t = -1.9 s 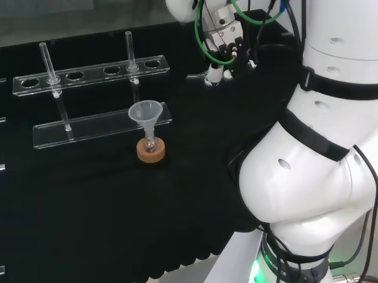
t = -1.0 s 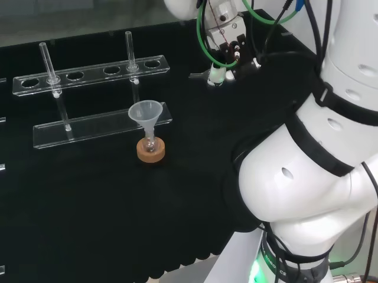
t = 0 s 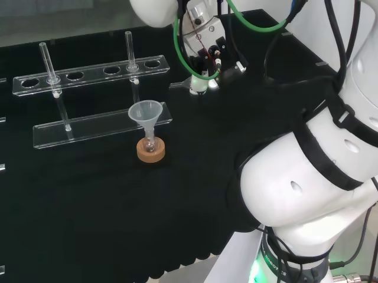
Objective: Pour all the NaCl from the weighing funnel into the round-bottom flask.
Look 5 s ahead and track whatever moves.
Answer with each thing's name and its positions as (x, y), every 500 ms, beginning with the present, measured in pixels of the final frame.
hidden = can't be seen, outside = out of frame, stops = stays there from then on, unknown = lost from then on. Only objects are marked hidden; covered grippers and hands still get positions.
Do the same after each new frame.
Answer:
clear glass weighing funnel: (187, 84) (178, 89) (171, 95) (167, 99) (167, 98) (160, 91) (157, 83) (169, 91) (169, 90) (162, 91) (159, 94)
robot's hand: (200, 85) (191, 89) (183, 95) (182, 97) (182, 95) (174, 91) (170, 73) (185, 88) (185, 87) (177, 86) (175, 90)

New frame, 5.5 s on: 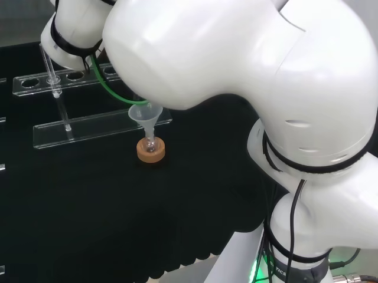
robot's hand: (174, 88) (176, 86) (174, 85) (173, 81) (173, 80) (170, 81) (166, 82) (165, 79) (165, 77) (167, 76) (169, 76)

